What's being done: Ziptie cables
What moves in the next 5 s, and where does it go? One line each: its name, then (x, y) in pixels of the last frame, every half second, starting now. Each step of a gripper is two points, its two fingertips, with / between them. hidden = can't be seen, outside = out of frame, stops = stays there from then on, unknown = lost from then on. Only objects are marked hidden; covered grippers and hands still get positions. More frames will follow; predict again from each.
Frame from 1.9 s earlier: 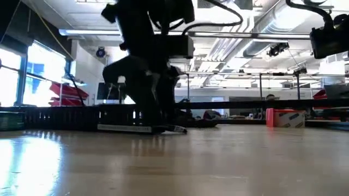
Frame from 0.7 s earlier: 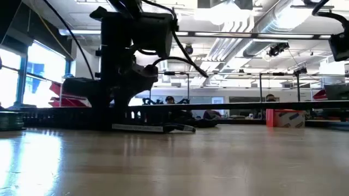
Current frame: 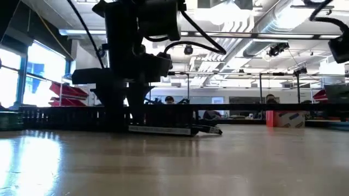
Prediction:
black slotted cable tray: (161, 116) (159, 116) (152, 116) (152, 116) (155, 117) (161, 115) (162, 114) (160, 115) (158, 117) stops
black cable with white tag: (207, 130) (206, 130) (188, 128) (190, 128) (195, 128) (206, 128) (209, 128) (206, 128) (202, 128) stops
left gripper: (118, 130)/(139, 126) (115, 130)/(137, 126) (131, 130)/(143, 126) (115, 130)/(131, 126) (113, 130)/(129, 127) (123, 128)/(135, 125) (124, 127)/(134, 124) (117, 128)/(127, 124) (110, 128)/(120, 125) (125, 126)/(134, 122) (140, 123)/(148, 119)

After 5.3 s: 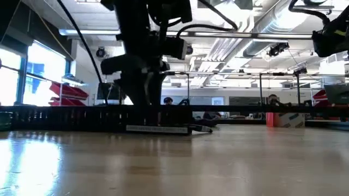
black slotted cable tray: (157, 117) (153, 116) (143, 116) (144, 115) (157, 111) (169, 107) (170, 113) (170, 117) (172, 117) (181, 117) (191, 114)
black cable with white tag: (199, 128) (192, 128) (177, 127) (175, 127) hidden hidden hidden hidden hidden hidden hidden
bundle of thin wires: hidden hidden hidden hidden hidden (27, 121) (27, 122) (27, 123) (30, 123) (41, 123) (55, 120)
left gripper: (149, 121)/(156, 118) (97, 112)/(113, 110) (84, 111)/(102, 106) (77, 123)/(93, 118) (99, 121)/(112, 118) (120, 120)/(131, 117) (124, 110)/(138, 109) (109, 109)/(128, 108) (81, 124)/(106, 122) (100, 125)/(117, 123) (118, 118)/(135, 116)

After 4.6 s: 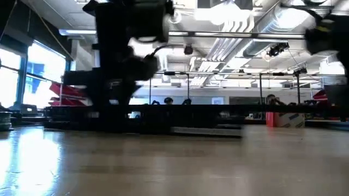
black slotted cable tray: (183, 117) (194, 113) (188, 116) (191, 117) (172, 118) (170, 118) (183, 118) (195, 119) (200, 120) stops
bundle of thin wires: (44, 123) (57, 119) (52, 122) (48, 123) (30, 123) (29, 123) (37, 123) (51, 123) (58, 124) stops
left gripper: (104, 125)/(119, 122) (121, 116)/(139, 114) (118, 123)/(139, 120) (127, 127)/(143, 124) (106, 112)/(123, 111) (82, 122)/(106, 120) (80, 128)/(105, 126) (99, 128)/(119, 125) (110, 121)/(127, 119) (94, 100)/(116, 100) (60, 88)/(86, 90)

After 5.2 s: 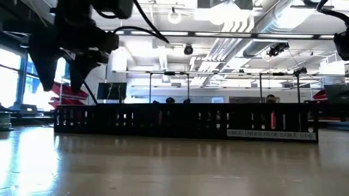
black slotted cable tray: (198, 120) (198, 120) (199, 120) (203, 120) (203, 120) (214, 121) (212, 120) (200, 121) (197, 121) (208, 120) (219, 119)
bundle of thin wires: (57, 124) (57, 124) (57, 124) (60, 124) (60, 124) (67, 124) (67, 124) hidden hidden hidden (67, 125)
left gripper: (47, 91)/(75, 94) (60, 122)/(80, 117) (87, 102)/(106, 101) (92, 109)/(109, 107) (85, 123)/(110, 119) (104, 121)/(116, 118) (100, 121)/(115, 118) (82, 122)/(104, 119) (60, 123)/(90, 119) (74, 122)/(97, 119) (87, 122)/(104, 119)

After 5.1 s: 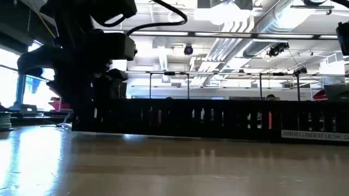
black slotted cable tray: (221, 119) (226, 122) (227, 122) (227, 122) (226, 121) (233, 118) (233, 122) (236, 122) (239, 122) (242, 122) (243, 121)
bundle of thin wires: (67, 125) (70, 126) (70, 126) (70, 126) (71, 126) (75, 126) (77, 127) (79, 127) (81, 127) stops
left gripper: (89, 121)/(106, 119) (88, 117)/(109, 114) (78, 118)/(100, 113) (89, 128)/(106, 122) (96, 130)/(110, 126) (105, 123)/(119, 120) (99, 119)/(113, 116) (94, 117)/(105, 114) (90, 114)/(96, 112) (89, 113)/(93, 111) (94, 115)/(98, 113)

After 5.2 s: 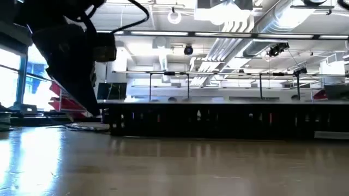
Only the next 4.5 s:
black slotted cable tray: (243, 120) (244, 121) (243, 121) (242, 121) (242, 121) (243, 121) (245, 121) (234, 121) (238, 119) (239, 121)
left gripper: (96, 116)/(100, 114) (98, 113)/(102, 111) (98, 113)/(102, 111) (98, 113)/(101, 111) (99, 114)/(103, 112) (102, 117)/(106, 115) (106, 120)/(110, 118) (89, 123)/(95, 121) (99, 121)/(104, 119) (95, 122)/(100, 119)

